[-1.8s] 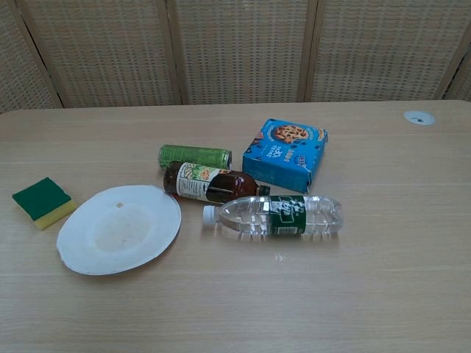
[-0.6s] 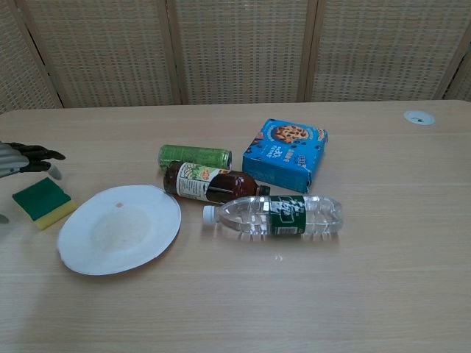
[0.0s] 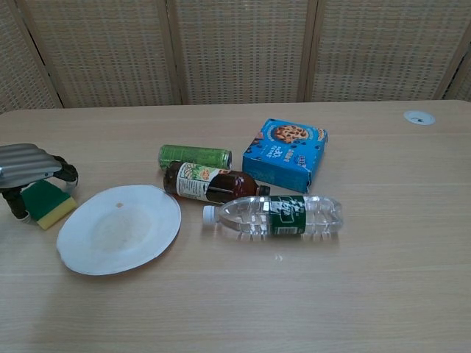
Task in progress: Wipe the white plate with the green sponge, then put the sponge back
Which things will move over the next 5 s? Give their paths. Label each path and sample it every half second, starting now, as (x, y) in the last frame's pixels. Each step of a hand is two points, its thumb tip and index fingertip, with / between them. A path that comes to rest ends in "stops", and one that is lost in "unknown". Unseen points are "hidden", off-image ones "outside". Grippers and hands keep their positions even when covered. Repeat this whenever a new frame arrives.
green and yellow sponge: (48, 204) (65, 176) (105, 178) (113, 188) (117, 192) (114, 190) (108, 195) (110, 203) (112, 195) (113, 200) (106, 185)
white plate: (119, 229) (119, 229) (119, 229) (118, 230) (117, 231) (117, 232) (115, 232) (110, 235) (114, 233) (108, 233) (105, 233)
five-fingered robot hand: (32, 222)/(69, 192) (53, 195)/(82, 157) (105, 194)/(118, 149) (115, 198)/(122, 158) (122, 200)/(125, 162) (117, 199)/(123, 160) (112, 205)/(120, 166) (118, 215)/(124, 176) (118, 205)/(124, 166) (122, 211)/(128, 173) (115, 198)/(123, 159)

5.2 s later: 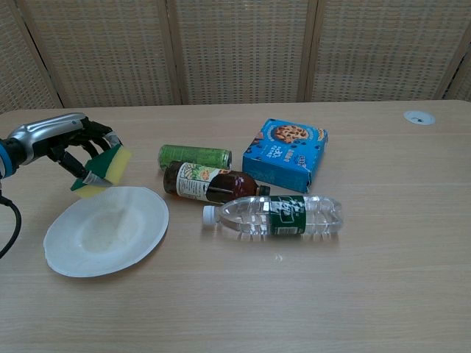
green and yellow sponge: (102, 171) (109, 199) (111, 189) (114, 192) (118, 202) (112, 191) (115, 201) (114, 197) (120, 185) (82, 161) (39, 169)
white plate: (106, 232) (106, 232) (107, 230) (107, 230) (107, 231) (109, 228) (107, 227) (97, 228) (99, 229) stops
five-fingered robot hand: (110, 185)/(119, 146) (117, 213)/(128, 175) (120, 202)/(128, 163) (123, 205)/(131, 166) (128, 214)/(135, 177) (123, 202)/(128, 165) (128, 212)/(132, 176) (127, 208)/(131, 172) (131, 198)/(137, 159) (93, 173)/(98, 136) (48, 180)/(56, 142)

